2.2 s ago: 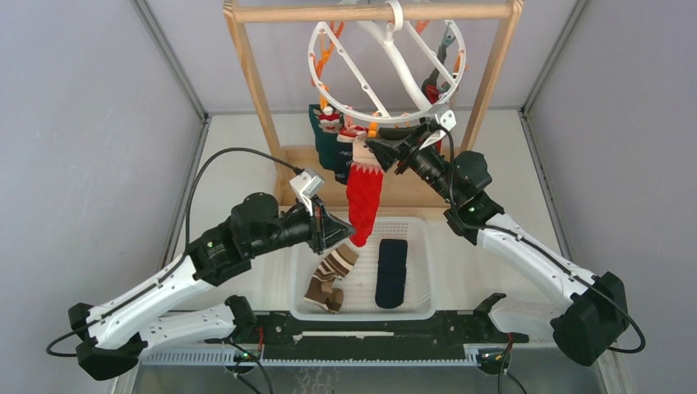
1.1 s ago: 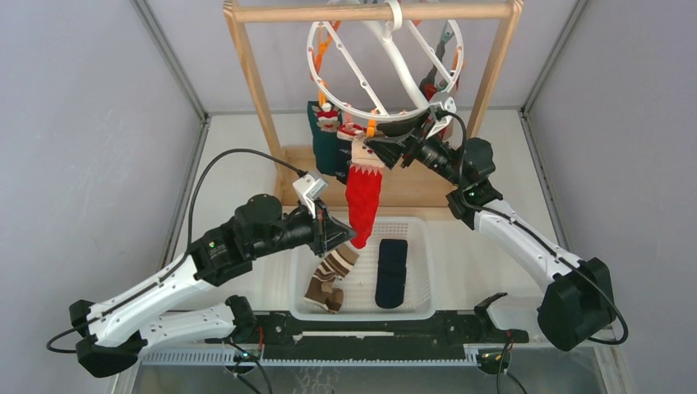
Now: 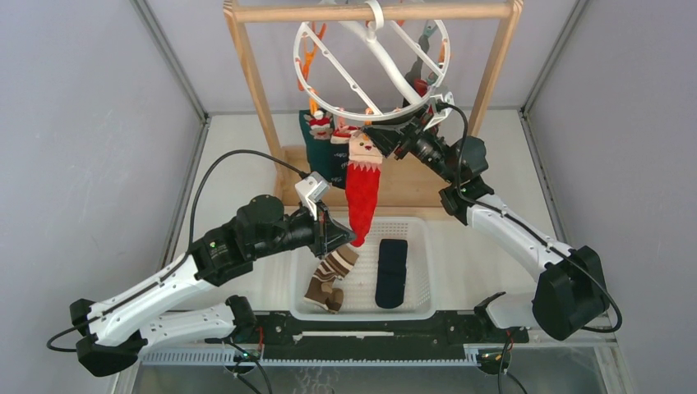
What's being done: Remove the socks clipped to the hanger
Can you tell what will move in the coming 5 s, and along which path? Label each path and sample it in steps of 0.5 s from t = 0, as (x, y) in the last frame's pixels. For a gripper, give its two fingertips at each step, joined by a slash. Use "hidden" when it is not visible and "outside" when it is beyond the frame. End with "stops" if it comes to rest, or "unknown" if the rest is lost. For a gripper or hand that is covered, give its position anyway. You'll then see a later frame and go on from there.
red sock with beige cuff: (363, 186) (360, 219) (357, 251) (357, 254) (357, 247) (359, 245) (358, 259) stops
navy Santa sock: (344, 158) (345, 159) (346, 161) (346, 162) (362, 166) (361, 164) (354, 167) (353, 166) (347, 169) (347, 161) (345, 162)
green reindeer sock: (318, 145) (321, 141) (322, 145) (319, 150) (330, 160) (329, 157) (320, 157) (322, 155) (315, 158) (318, 147) (316, 148)
robot's left gripper: (355, 235)/(355, 235) (355, 236)/(355, 236) (355, 235)/(355, 235) (353, 235)/(353, 235) (352, 232)/(352, 232) (360, 224)/(360, 224) (357, 248)/(357, 248) (348, 257)/(358, 262) (335, 252)/(359, 261) (322, 246)/(345, 255) (317, 242)/(339, 252)
robot's right gripper: (365, 124)/(373, 117) (367, 119)/(369, 118) (366, 121)/(369, 118) (363, 126)/(374, 117) (382, 156)/(400, 146) (402, 184)/(420, 175) (407, 205)/(425, 196) (406, 211)/(424, 202) (404, 215)/(422, 207) (402, 221)/(422, 212) (403, 229)/(425, 223)

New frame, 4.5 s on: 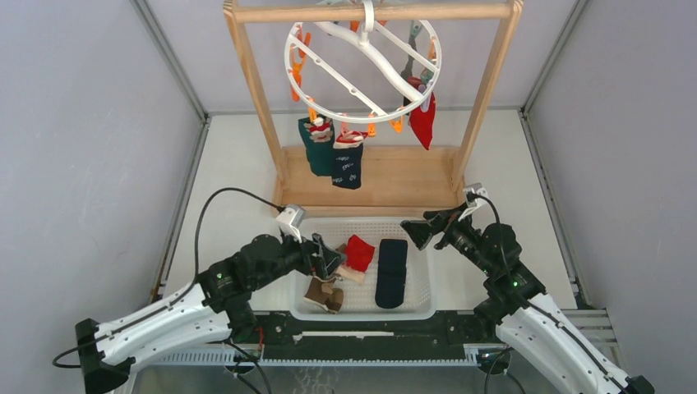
navy Santa sock: (347, 160) (345, 162) (343, 164) (341, 166) (340, 166) (340, 166) (339, 163) (334, 167) (341, 170) (349, 175) (354, 183)
robot's left gripper: (321, 245)/(345, 254) (317, 243)/(338, 252) (316, 246)/(339, 255) (313, 246)/(335, 255) (312, 247)/(335, 256) (311, 248)/(333, 257) (310, 249)/(333, 258) (309, 250)/(331, 259) (301, 240)/(325, 250) (300, 218)/(327, 231) (303, 200)/(330, 214)
robot's right gripper: (402, 222)/(423, 214) (404, 230)/(425, 224) (400, 231)/(422, 226) (382, 211)/(402, 202) (362, 192)/(380, 179) (345, 182)/(364, 168) (338, 186)/(349, 176) (339, 182)/(339, 182) (347, 186)/(347, 186) (358, 194)/(358, 194) (360, 206)/(360, 206)

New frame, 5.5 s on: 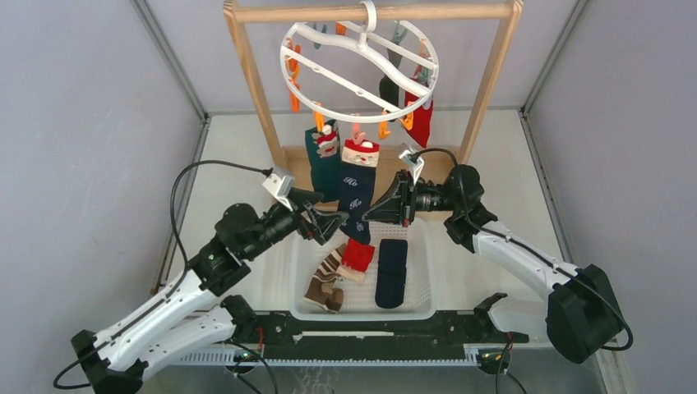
navy Santa sock: (357, 189) (363, 190) (363, 190) (362, 191) (361, 191) (360, 192) (362, 193) (362, 193) (362, 194) (361, 196) (363, 218)
robot's left gripper: (324, 195)/(347, 212) (330, 173)/(353, 191) (333, 162)/(359, 180) (334, 148)/(362, 169) (340, 141)/(367, 165) (352, 125)/(379, 151) (360, 123)/(382, 144) (359, 118)/(382, 140) (356, 112)/(377, 130) (360, 115)/(374, 127) (363, 118)/(366, 121)
robot's right gripper: (363, 213)/(363, 213) (367, 213)/(367, 213) (369, 213)/(369, 213) (367, 214)/(367, 214) (364, 217)/(364, 217) (364, 220)/(364, 220) (365, 222)/(365, 222) (365, 224)/(365, 224) stops

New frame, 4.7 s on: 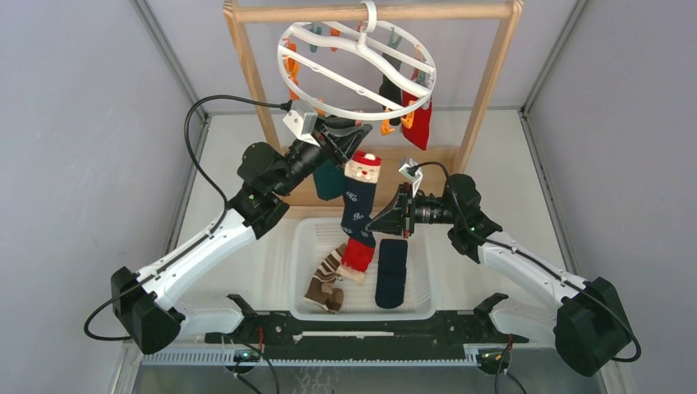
navy Santa sock: (359, 199) (367, 236) (365, 244) (359, 252) (364, 264) (366, 269) (367, 271) stops
green reindeer sock: (328, 161) (328, 158) (321, 160) (315, 144) (303, 124) (300, 123) (300, 129) (300, 135) (304, 140) (309, 143) (309, 146)
robot's left gripper: (364, 118)/(370, 124) (362, 121)/(365, 123) (350, 126)/(364, 137) (337, 139)/(362, 159) (327, 151)/(352, 172) (317, 169)/(341, 187) (315, 192)/(337, 209) (317, 205)/(338, 222) (314, 219)/(335, 234) (307, 225)/(328, 237) (306, 232)/(327, 243)
robot's right gripper: (365, 226)/(365, 226) (366, 227)/(366, 227) (364, 230)/(364, 230) (356, 243)/(356, 243) (362, 270)/(362, 270) (359, 290)/(359, 290) (374, 291)/(374, 291) (379, 286)/(394, 276) (386, 273)/(410, 264) (393, 268)/(413, 259) (397, 270)/(416, 260)

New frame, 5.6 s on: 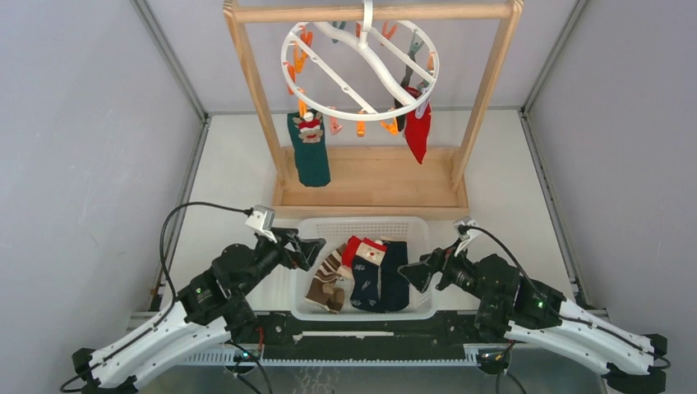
green reindeer sock: (309, 148) (313, 148) (314, 147) (315, 147) (315, 147) (314, 147) (316, 151) (319, 157) (325, 164) (328, 167) (329, 168)
robot's left gripper: (299, 230)/(324, 239) (289, 216)/(317, 223) (273, 193)/(304, 194) (274, 173)/(305, 176) (281, 153)/(310, 158) (301, 148)/(327, 157) (312, 149)/(319, 152) (315, 157)/(317, 158) (323, 163)/(325, 165) (326, 166)/(327, 167) (328, 166)/(329, 167)
robot's right gripper: (400, 268)/(420, 258) (402, 268)/(422, 258) (398, 260)/(418, 249) (395, 258)/(415, 245) (397, 255)/(417, 243) (401, 256)/(420, 244) (402, 257)/(422, 244) (401, 255)/(420, 243) (391, 236)/(410, 226) (387, 211)/(397, 204) (374, 204)/(382, 198)

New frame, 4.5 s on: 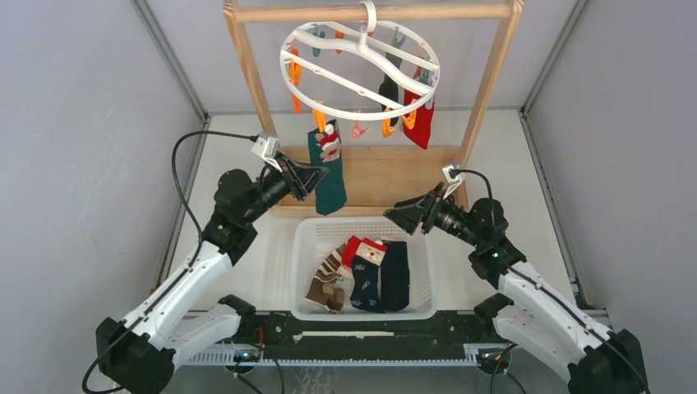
green reindeer sock: (328, 168) (329, 168) (330, 170) (328, 169) (331, 170) (336, 172) (342, 174) (352, 174) (365, 173) (377, 173) (378, 174)
robot's left gripper: (326, 167)/(328, 167) (328, 167)/(330, 167) (330, 167)/(331, 168) (330, 164)/(332, 164) (319, 165)/(328, 168) (301, 172)/(324, 178) (295, 175)/(319, 180) (298, 173)/(321, 179) (306, 163)/(327, 170) (314, 160)/(335, 169) (321, 145)/(342, 155)
robot's right gripper: (385, 211)/(395, 204) (373, 203)/(380, 198) (357, 192)/(360, 189) (337, 195)/(338, 190) (332, 200)/(332, 200) (332, 201)/(332, 201) (346, 202)/(346, 202) (365, 201)/(365, 201) (378, 200)/(378, 200) (389, 194)/(389, 194) (387, 197)/(387, 197)

